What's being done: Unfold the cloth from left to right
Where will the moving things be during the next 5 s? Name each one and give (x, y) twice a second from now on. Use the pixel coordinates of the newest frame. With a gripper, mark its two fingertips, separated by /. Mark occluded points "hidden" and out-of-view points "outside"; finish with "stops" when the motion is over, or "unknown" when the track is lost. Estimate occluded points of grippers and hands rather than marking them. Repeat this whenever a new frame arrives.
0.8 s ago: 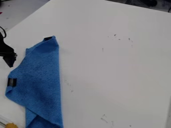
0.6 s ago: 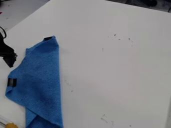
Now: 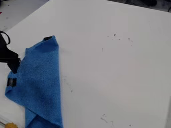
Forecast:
blue cloth: (38, 84) (38, 84) (38, 84) (37, 85) (35, 85) (37, 85) (40, 84) (43, 83) (45, 82) (47, 82) (49, 81)
black robot gripper: (0, 69)/(15, 73) (0, 76)/(15, 81) (1, 81)/(14, 86) (3, 83)/(13, 86) (6, 85)/(10, 86) (14, 79)/(17, 80) (35, 74)/(37, 75) (52, 73)/(55, 73) (63, 74)/(66, 75) (73, 77)/(75, 78) (77, 77)/(80, 79)

